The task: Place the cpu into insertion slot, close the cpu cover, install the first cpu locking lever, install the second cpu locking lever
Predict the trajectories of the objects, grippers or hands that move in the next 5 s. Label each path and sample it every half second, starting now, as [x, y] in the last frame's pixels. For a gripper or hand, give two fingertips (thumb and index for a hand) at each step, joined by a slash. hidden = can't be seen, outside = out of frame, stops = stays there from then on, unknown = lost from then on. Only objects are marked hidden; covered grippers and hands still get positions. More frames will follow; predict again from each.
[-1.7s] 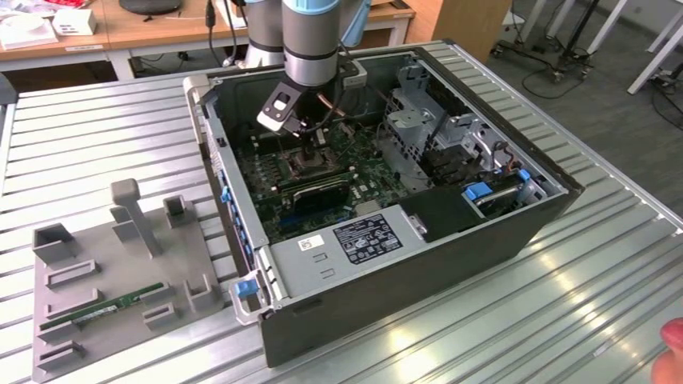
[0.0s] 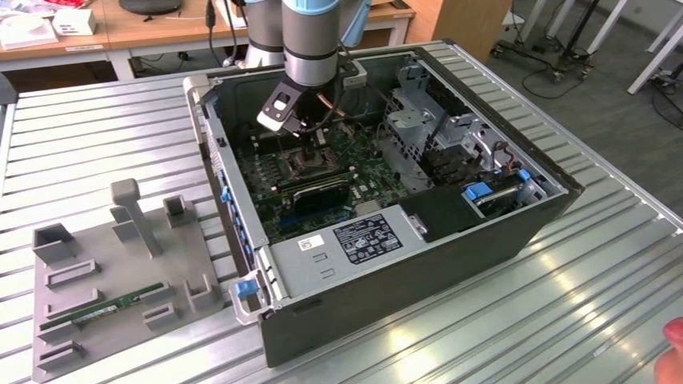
human hand: [657, 372]/[667, 329] [663, 363]/[671, 321] [668, 354]/[676, 314] outside outside outside outside outside outside outside outside

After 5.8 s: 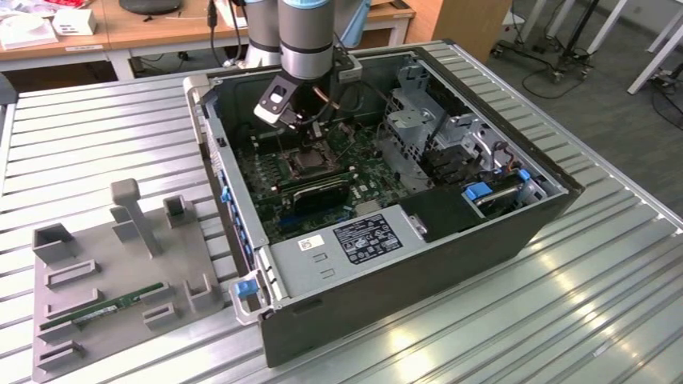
human hand: outside outside outside outside outside outside outside [644, 374]/[624, 308] [636, 374]/[630, 305] [627, 374]/[636, 300] [618, 374]/[643, 296]

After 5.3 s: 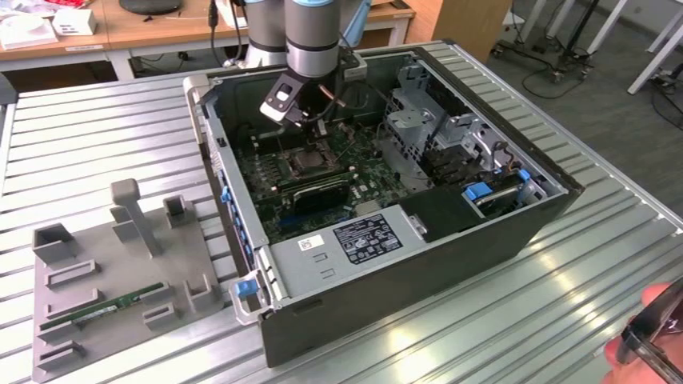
human hand: [613, 374]/[647, 293] [617, 375]/[652, 294] [619, 377]/[656, 295] [620, 377]/[657, 295] [621, 377]/[659, 295] [622, 377]/[660, 295] [624, 377]/[662, 295] [627, 377]/[667, 295] [630, 377]/[671, 295] [635, 366]/[670, 311] [642, 357]/[670, 330]

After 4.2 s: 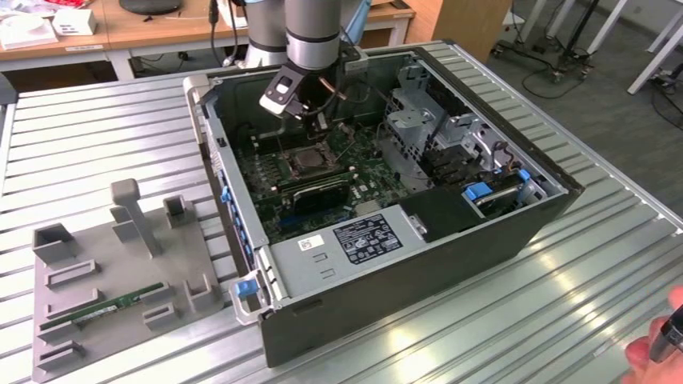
human hand: [631, 377]/[672, 294] [638, 360]/[668, 323] [645, 358]/[672, 331] [652, 362]/[678, 336] [660, 366]/[680, 348] [667, 371]/[681, 359] outside outside outside outside outside

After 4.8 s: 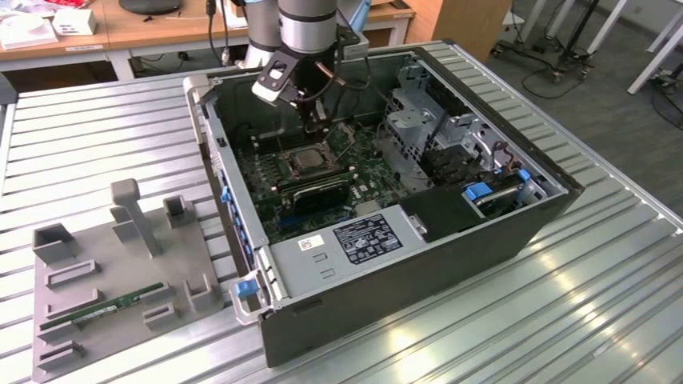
black robot gripper: [307, 133]/[306, 130] [307, 132]/[306, 129] [307, 130]/[306, 127] [307, 129]/[306, 126] [307, 129]/[306, 126] [307, 128]/[306, 125] [307, 126]/[306, 123] [307, 121]/[306, 118] [307, 121]/[306, 118] [311, 119]/[309, 116] [318, 119]/[317, 116]

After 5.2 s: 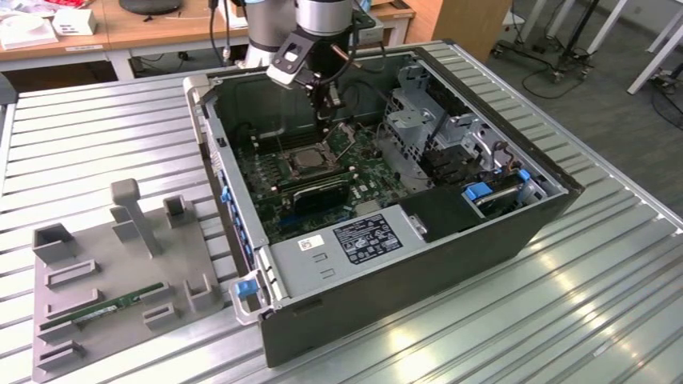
black robot gripper: [321, 118]/[320, 115] [329, 117]/[327, 114] [336, 116]/[335, 113] [345, 114]/[344, 111] [353, 113]/[352, 110] [359, 112]/[357, 109] [362, 113]/[361, 110] [363, 115]/[362, 112] [363, 119]/[362, 116] [361, 124]/[360, 121] [361, 127]/[360, 124]

